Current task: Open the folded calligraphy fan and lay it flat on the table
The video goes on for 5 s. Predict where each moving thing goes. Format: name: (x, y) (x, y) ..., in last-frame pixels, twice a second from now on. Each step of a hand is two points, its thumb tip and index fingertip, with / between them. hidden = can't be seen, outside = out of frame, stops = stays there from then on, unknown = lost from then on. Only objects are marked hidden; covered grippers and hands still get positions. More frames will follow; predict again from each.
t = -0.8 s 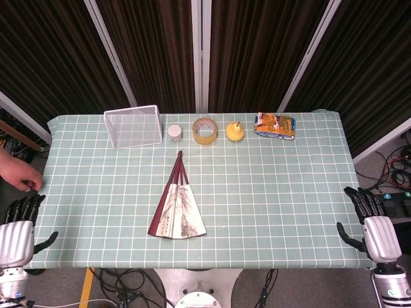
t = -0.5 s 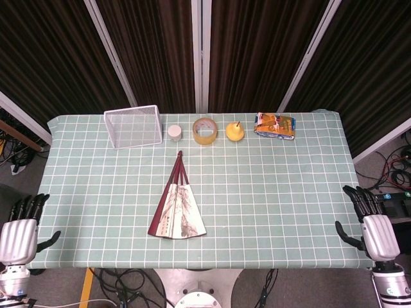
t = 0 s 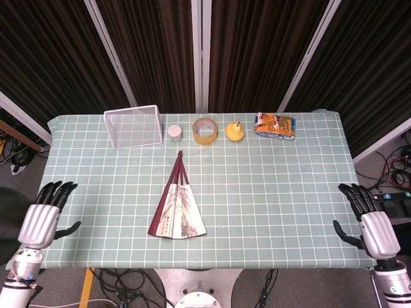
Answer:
folding calligraphy fan: (178, 204) (178, 204) (178, 204) (178, 204) (182, 206) (187, 209) (189, 208) (190, 191) (184, 171) (184, 168) (194, 175)
left robot hand: (80, 223)/(76, 185) (121, 205)/(132, 175) (143, 198)/(158, 172) (157, 198)/(173, 174) (164, 198)/(179, 179) (167, 198)/(180, 184) (166, 197)/(175, 186) (163, 189)/(167, 180) (157, 178)/(158, 169) (160, 178)/(160, 167) (170, 184)/(171, 173)
right robot hand: (335, 221)/(339, 186) (333, 219)/(337, 184) (334, 219)/(338, 184) (335, 219)/(338, 184) (335, 219)/(339, 184) (334, 219)/(338, 184) (328, 221)/(330, 186) (323, 221)/(324, 185) (304, 228)/(299, 192) (269, 219)/(263, 184) (233, 201)/(230, 167)

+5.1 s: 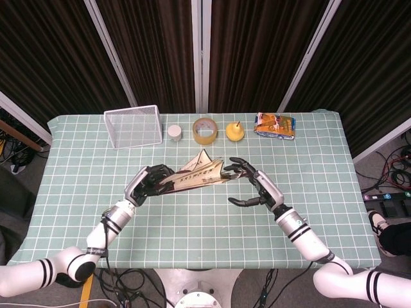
folding calligraphy fan: (196, 175) (196, 171) (191, 161) (181, 145) (176, 139) (181, 143) (187, 146) (195, 157) (202, 171) (211, 176) (215, 184)
left robot hand: (172, 184)/(173, 174) (173, 183)/(169, 172) (166, 176)/(157, 171) (150, 166)/(143, 164) (138, 160)/(131, 161) (134, 161)/(125, 161) (125, 160)/(116, 158) (105, 152)/(99, 146) (101, 151)/(93, 143) (105, 153)/(96, 143) (109, 158)/(100, 134)
right robot hand: (229, 199)/(224, 168) (229, 184)/(230, 172) (234, 182)/(238, 172) (246, 182)/(246, 187) (254, 184)/(251, 199) (255, 186)/(253, 203) (259, 187)/(256, 205) (258, 191)/(255, 209) (256, 197)/(248, 209) (270, 205)/(266, 212) (293, 216)/(306, 203)

